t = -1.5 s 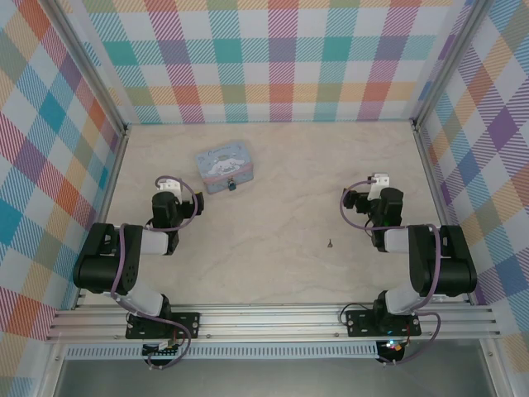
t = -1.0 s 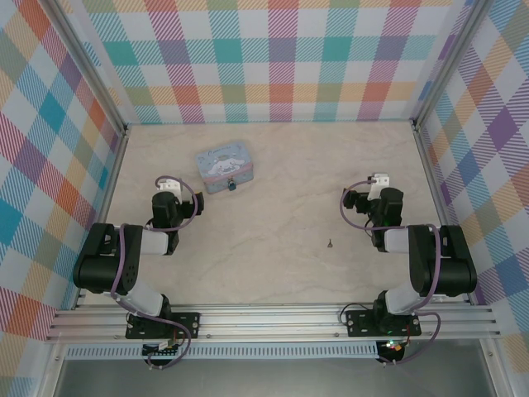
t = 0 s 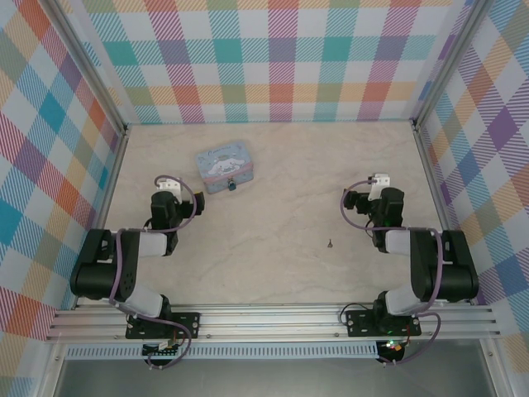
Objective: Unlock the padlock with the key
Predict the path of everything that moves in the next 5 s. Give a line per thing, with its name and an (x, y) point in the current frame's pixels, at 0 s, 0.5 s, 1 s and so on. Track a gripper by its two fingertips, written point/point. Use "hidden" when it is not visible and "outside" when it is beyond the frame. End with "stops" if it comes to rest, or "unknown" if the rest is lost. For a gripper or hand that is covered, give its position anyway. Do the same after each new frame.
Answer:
small metal key: (330, 243) (330, 243) (330, 243) (330, 243) (330, 243) hidden hidden hidden hidden (293, 205) (287, 204)
robot's left gripper: (169, 194)/(197, 193) (152, 171)/(181, 162) (181, 198)/(206, 187) (188, 204)/(213, 194) (191, 205)/(216, 195) (192, 205)/(217, 195) (192, 205)/(217, 195) (192, 204)/(217, 195) (210, 201)/(232, 196) (256, 192)/(269, 193) (278, 201)/(285, 202)
robot's right gripper: (350, 188)/(377, 188) (356, 175)/(382, 182) (322, 220)/(348, 227) (320, 239)/(340, 242) (323, 239)/(337, 241) (326, 244)/(334, 245) (328, 247)/(332, 248) (330, 247)/(330, 247) (313, 227)/(313, 227) (289, 210)/(289, 210) (283, 211)/(283, 210)

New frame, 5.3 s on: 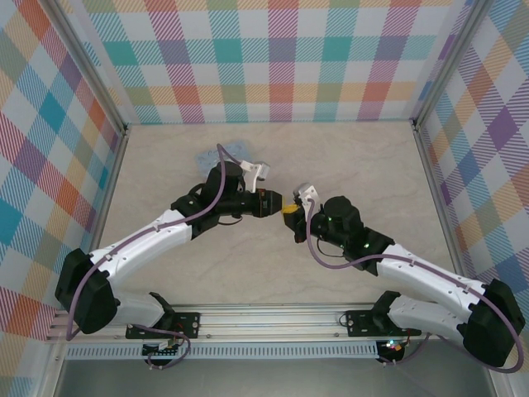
small metal key: (283, 203) (280, 202) (278, 200) (277, 199) (277, 199) (277, 199) (280, 199) (289, 202) (297, 205) (299, 207) (307, 207)
small blue padlock: hidden hidden hidden hidden hidden hidden hidden (231, 185) (231, 185) (231, 185) (223, 194)
robot's left gripper: (280, 201)/(285, 202) (283, 200)/(283, 200) (276, 187)/(276, 188) (279, 188)/(279, 188) (280, 188)/(280, 188) (280, 189)/(280, 189) (271, 186)/(277, 188) (230, 167)/(255, 168) (238, 158)/(263, 159) (242, 159)/(267, 162) (241, 172)/(267, 176)
robot's right gripper: (282, 211)/(282, 211) (281, 212)/(282, 212) (296, 207)/(303, 198) (283, 207)/(284, 194) (276, 206)/(277, 196) (276, 202)/(276, 198) (277, 201)/(277, 201) (292, 207)/(292, 207) (298, 210)/(298, 210) (300, 210)/(300, 210) (308, 210)/(308, 210)

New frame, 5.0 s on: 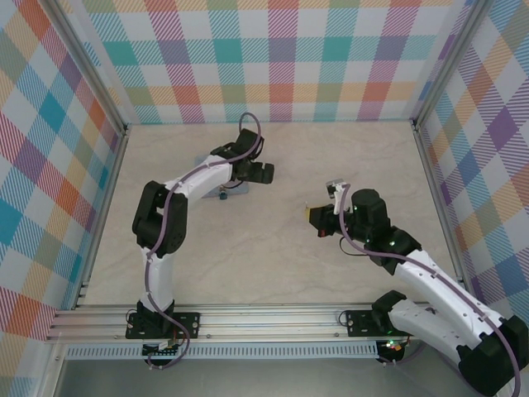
small metal key: (307, 207) (321, 206) (333, 205) (335, 205) (324, 204) (304, 200) (287, 195) (282, 193) stops
light blue tin box: (222, 175) (241, 189) (260, 201) (269, 200) (270, 199) (270, 198) stops
small blue padlock: (223, 194) hidden hidden (264, 221) hidden (264, 219) (264, 219) (264, 219) (264, 217) (264, 214) hidden
robot's left gripper: (241, 172)/(267, 175) (250, 194)/(277, 200) (276, 208)/(302, 216) (288, 202)/(314, 211) (257, 196)/(285, 204) (242, 221)/(266, 230) (246, 218)/(268, 223) (250, 218)/(271, 222) (257, 216)/(275, 220) (264, 214)/(278, 217) (265, 215)/(275, 216)
robot's right gripper: (308, 210)/(308, 210) (323, 210)/(324, 210) (334, 210)/(334, 210) (336, 210)/(336, 210) (328, 207)/(329, 207) (303, 204)/(303, 204) (289, 199)/(289, 199) (284, 197)/(284, 197) stops

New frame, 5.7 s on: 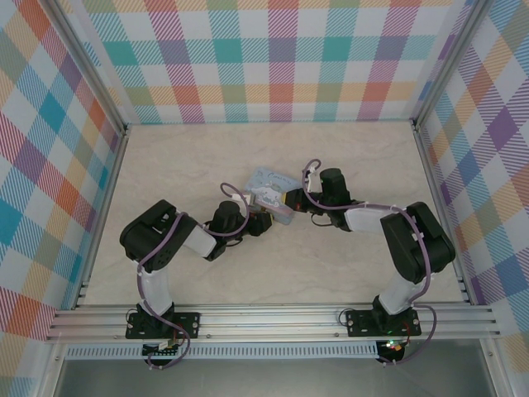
small metal key: (281, 194) (288, 199) (287, 202) (284, 200) (283, 200) (283, 200) (285, 207) (288, 223) hidden hidden (287, 225)
light blue tin box: (273, 195) (278, 198) (278, 198) (279, 196) (282, 195) (285, 194) (286, 195) stops
robot's right gripper: (282, 199)/(283, 199) (290, 202)/(290, 202) (287, 203)/(288, 203) (285, 205)/(286, 205) (284, 206)/(284, 206) (284, 206)/(284, 206) (285, 207)/(285, 207) (291, 224)/(291, 223) (292, 243)/(293, 243) (293, 240)/(293, 240) (289, 228)/(289, 228)

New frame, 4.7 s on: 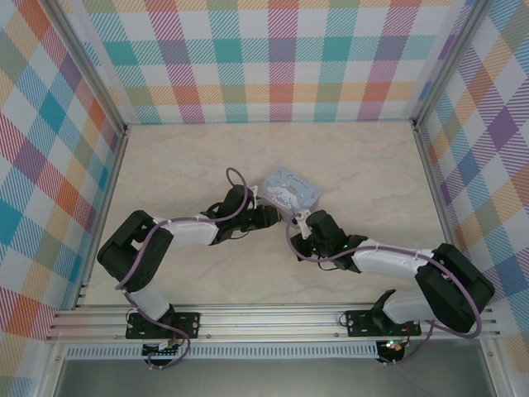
small metal key: hidden (290, 213) (292, 198) (285, 184) (277, 175) (270, 178) (263, 183) (261, 186) (259, 189) (268, 195) (279, 199)
light blue tin box: (290, 197) (287, 197) (286, 197) (286, 197) (286, 197) (286, 197) (286, 197) (283, 199) stops
robot's left gripper: (270, 217)/(278, 216) (253, 217)/(269, 221) (261, 210)/(275, 216) (263, 209)/(276, 215) (260, 212)/(274, 218) (256, 214)/(270, 220) (252, 218)/(266, 224) (252, 217)/(266, 223) (253, 219)/(267, 225) (256, 223)/(270, 230) (260, 220)/(273, 227)
robot's right gripper: (292, 240)/(292, 240) (294, 214)/(294, 214) (293, 203)/(293, 203) (288, 186)/(288, 186) (277, 179)/(278, 179) (270, 185)/(270, 185) (264, 188)/(265, 188) (265, 189)/(265, 189) (257, 195)/(257, 195) (272, 197)/(272, 197) (281, 205)/(281, 206)

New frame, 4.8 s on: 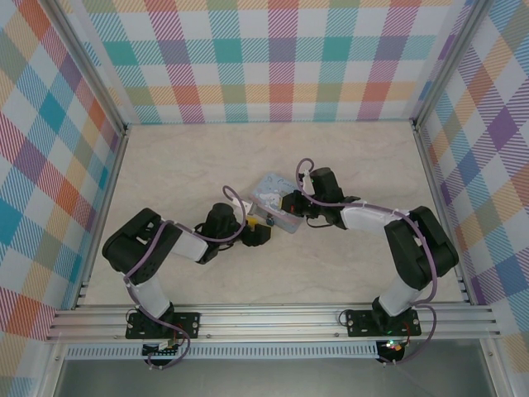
small metal key: (279, 199) (279, 199) (279, 199) (279, 199) (279, 199) (279, 199) (281, 201) (287, 207) (294, 214) (296, 228) hidden
light blue tin box: (280, 202) (281, 202) (282, 201) (282, 201) (283, 201) (283, 201) (283, 201) (285, 201) (287, 202) (290, 201) (292, 200)
robot's left gripper: (258, 222)/(272, 229) (264, 218)/(276, 225) (266, 217)/(276, 222) (270, 219)/(279, 224) (272, 220)/(279, 223) (273, 221)/(279, 223) (272, 221)/(279, 223) (276, 221)/(280, 222) (279, 226)/(283, 226) (282, 225)/(286, 224) (283, 223)/(287, 222)
robot's right gripper: (281, 205)/(281, 205) (281, 206)/(281, 206) (281, 205)/(281, 206) (281, 205)/(281, 205) (281, 205)/(281, 205) (281, 205)/(281, 205) (281, 205)/(281, 205) (281, 204)/(282, 204) (291, 207)/(292, 207) (300, 241)/(300, 241) (296, 242)/(297, 242)

